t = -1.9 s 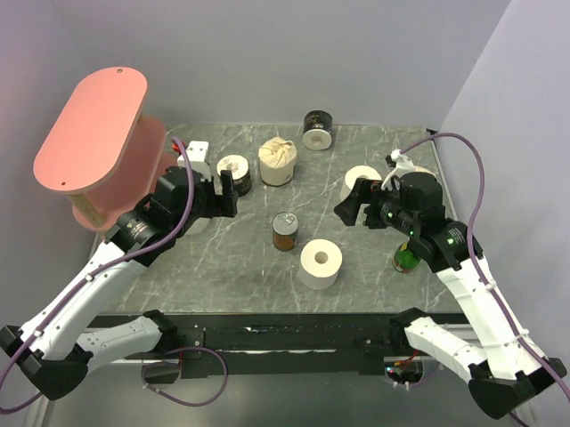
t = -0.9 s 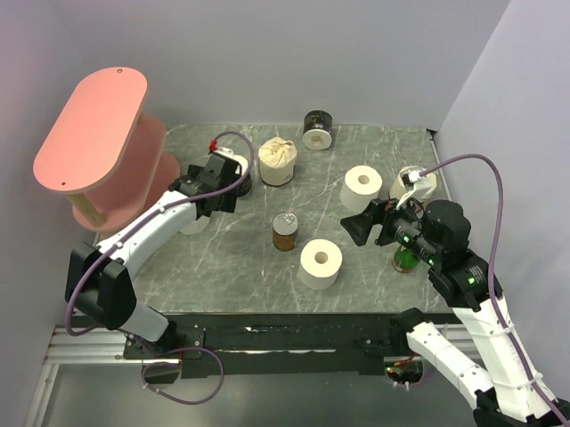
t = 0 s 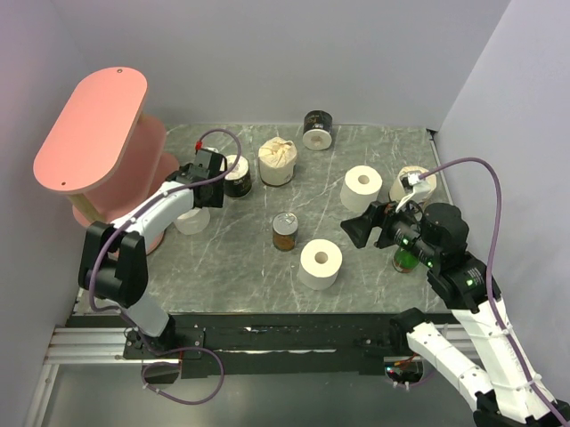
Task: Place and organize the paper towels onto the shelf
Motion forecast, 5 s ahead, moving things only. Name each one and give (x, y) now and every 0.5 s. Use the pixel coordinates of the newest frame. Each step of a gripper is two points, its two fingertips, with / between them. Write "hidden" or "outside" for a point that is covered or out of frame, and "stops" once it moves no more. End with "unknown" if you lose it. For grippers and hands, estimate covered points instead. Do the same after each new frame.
white paper roll: (190, 213) (190, 213) (200, 183) (173, 129) (106, 78) (95, 79) (93, 71) (94, 72) (100, 85) stops
robot's left gripper: (188, 200)/(212, 203) (193, 203)/(207, 205) (192, 199)/(205, 200) (178, 111)/(196, 113) (123, 78)/(142, 81) (111, 75)/(128, 78) (106, 67)/(124, 69) (108, 66)/(125, 68) (104, 62)/(127, 66) (115, 65)/(138, 69) (109, 93)/(130, 94)
robot's right gripper: (343, 222)/(370, 216) (345, 223)/(372, 218) (348, 224)/(376, 220) (351, 222)/(379, 217) (353, 225)/(382, 220) (359, 221)/(387, 215) (360, 219)/(390, 213) stops

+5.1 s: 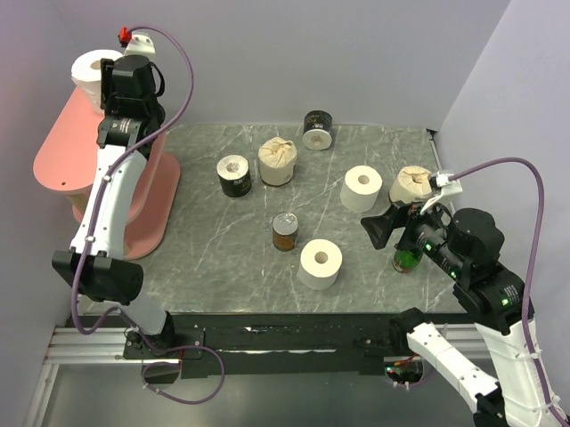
white paper roll: (101, 82) (94, 74) stops
white paper roll: (320, 264) (320, 264) (320, 264) (320, 264) (320, 264) (320, 264) (320, 264) (317, 265) (278, 208) (204, 133) (128, 89)
robot's left gripper: (105, 90)/(126, 91) (96, 83)/(116, 83) (110, 82)/(136, 84) (226, 119)/(261, 135) (291, 216)/(317, 237) (299, 236)/(322, 249) (303, 246)/(321, 256) (306, 251)/(316, 257) (287, 213)/(299, 218) (186, 128)/(201, 128) (94, 92)/(111, 87)
robot's right gripper: (364, 219)/(395, 212) (366, 217)/(396, 211) (366, 217)/(396, 211) (364, 224)/(395, 219) (371, 225)/(402, 220) (373, 226)/(405, 221) stops

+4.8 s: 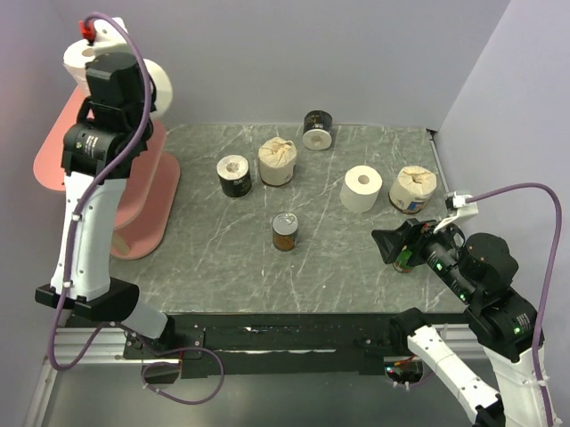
white paper roll: (143, 90) (104, 89) (87, 90) (84, 96) stops
robot's left gripper: (118, 91)/(135, 88) (67, 97)/(84, 92) (66, 97)/(83, 91) (66, 93)/(86, 87) (47, 85)/(85, 71) (54, 105)/(91, 90) (20, 101)/(55, 79) (43, 94)/(76, 74) (54, 90)/(87, 73) (44, 99)/(82, 80) (161, 130)/(196, 131)
robot's right gripper: (374, 229)/(405, 225) (372, 228)/(403, 223) (372, 226)/(403, 221) (372, 225)/(403, 221) (373, 224)/(404, 219) (367, 225)/(398, 220) (363, 226)/(392, 221) (363, 226)/(393, 221) (363, 226)/(393, 221) (355, 210)/(385, 210) (358, 185)/(382, 188)

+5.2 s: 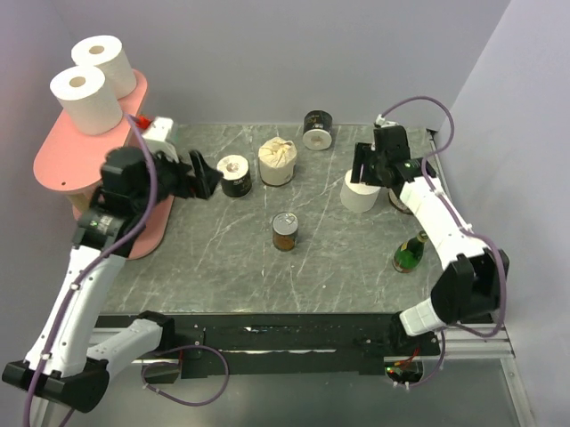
white paper roll: (361, 189) (361, 189) (361, 189) (360, 188) (357, 199) (344, 239) (323, 275) (311, 276) stops
robot's left gripper: (193, 167)/(222, 173) (219, 204)/(242, 214) (222, 203)/(246, 214) (221, 202)/(246, 213) (216, 201)/(243, 211) (213, 200)/(240, 210) (217, 209)/(243, 216) (242, 232)/(267, 235) (288, 250)/(314, 259) (289, 255)/(313, 265) (294, 260)/(308, 266)
robot's right gripper: (355, 177)/(378, 179) (354, 168)/(375, 169) (347, 171)/(366, 171) (345, 177)/(362, 177) (344, 184)/(356, 184) (332, 238)/(344, 235) (308, 274)/(319, 270) (295, 257)/(317, 250) (340, 238)/(361, 234) (352, 235)/(374, 233) (352, 236)/(374, 234)

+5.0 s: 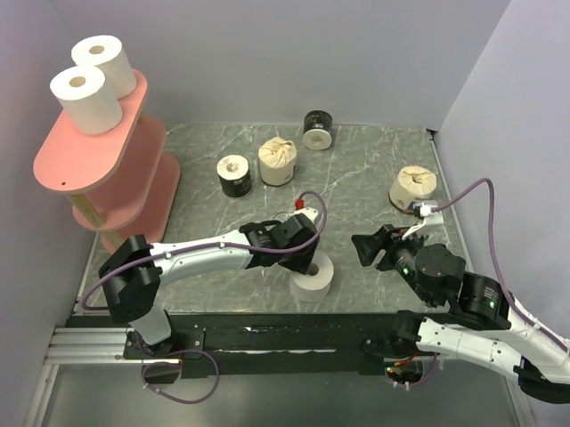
white paper roll: (311, 276) (288, 264) (233, 190) (153, 121) (107, 121) (85, 125) (81, 126) (65, 138) stops
robot's left gripper: (294, 260)/(309, 267) (277, 260)/(289, 264) (211, 180)/(225, 181) (122, 116)/(140, 113) (77, 124)/(96, 118) (53, 130)/(72, 122) (54, 131)/(74, 123) (42, 127)/(73, 113) (38, 139)/(70, 122) (42, 148)/(78, 128) (48, 141)/(84, 122)

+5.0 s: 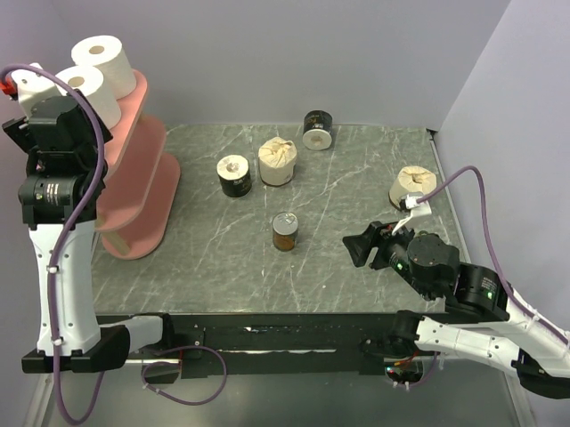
black-wrapped paper roll: (234, 175) (234, 175) (234, 175) (234, 175) (234, 175) (234, 175) (234, 175) (230, 179) (214, 176) (191, 152) (171, 137)
robot's left gripper: (48, 141)/(84, 122) (46, 134)/(87, 116) (102, 127)/(137, 121) (209, 144)/(239, 149) (231, 154)/(256, 164) (237, 157)/(258, 167) (232, 170)/(251, 178) (236, 174)/(248, 180) (220, 176)/(231, 181) (195, 149)/(208, 154) (180, 136)/(193, 141)
robot's right gripper: (343, 237)/(366, 233) (337, 238)/(360, 233) (331, 241)/(353, 235) (333, 245)/(355, 240) (339, 244)/(361, 239) (346, 243)/(368, 238) (349, 242)/(371, 237) stops

